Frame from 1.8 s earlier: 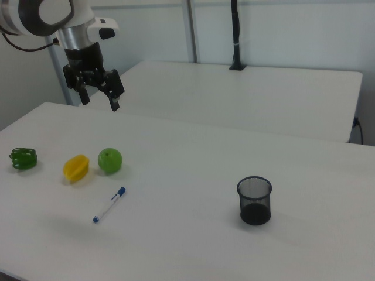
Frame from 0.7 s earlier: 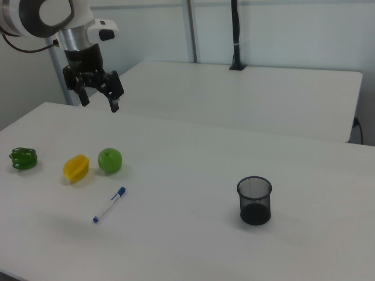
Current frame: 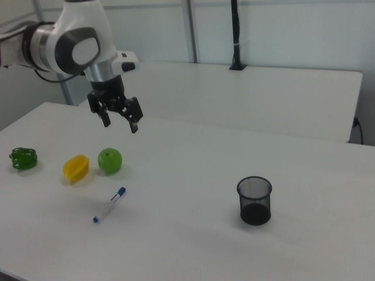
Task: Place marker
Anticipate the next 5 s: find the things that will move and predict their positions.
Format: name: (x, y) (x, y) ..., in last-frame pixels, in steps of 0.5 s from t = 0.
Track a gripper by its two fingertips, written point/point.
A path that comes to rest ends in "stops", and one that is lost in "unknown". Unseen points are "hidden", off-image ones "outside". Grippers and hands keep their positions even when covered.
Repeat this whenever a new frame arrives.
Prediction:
white marker with blue cap: (110, 205) (110, 205) (110, 205) (110, 205) (110, 205) (112, 206) (115, 194) (119, 179) (128, 156) (142, 129) (160, 109)
gripper: (134, 131)/(109, 126) (135, 162)/(111, 158) (128, 181)/(109, 178) (123, 194)/(107, 192) (124, 200)/(110, 199) (120, 203)/(111, 202) (118, 201)/(114, 201) (123, 184)/(119, 184) (130, 141)/(126, 140) (140, 110)/(136, 108) (171, 96)/(167, 94)

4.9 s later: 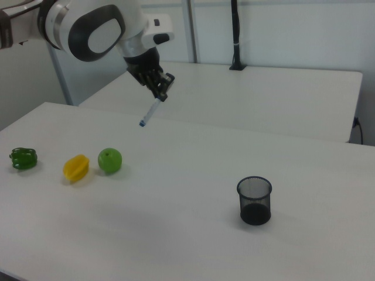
white marker with blue cap: (154, 107) (187, 120) (221, 133) (253, 147) (256, 163) (258, 180) (260, 195) (258, 195) (256, 196) stops
gripper: (165, 98)/(161, 96) (202, 96)/(198, 94) (235, 120)/(231, 117) (260, 141)/(255, 139) (268, 162)/(264, 160) (268, 168)/(264, 166) (272, 170)/(260, 163) (273, 169)/(251, 156) (258, 154)/(235, 141) (220, 136)/(196, 122) (173, 113)/(154, 96)

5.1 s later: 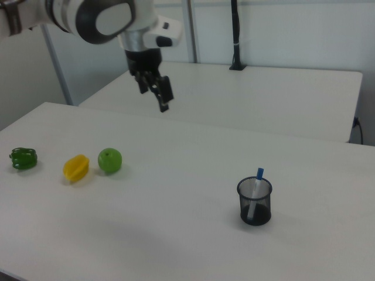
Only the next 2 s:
gripper: (162, 109)/(143, 93) (124, 105)/(105, 92) (121, 110)/(98, 102) (126, 108)/(99, 103) (121, 110)/(94, 105)

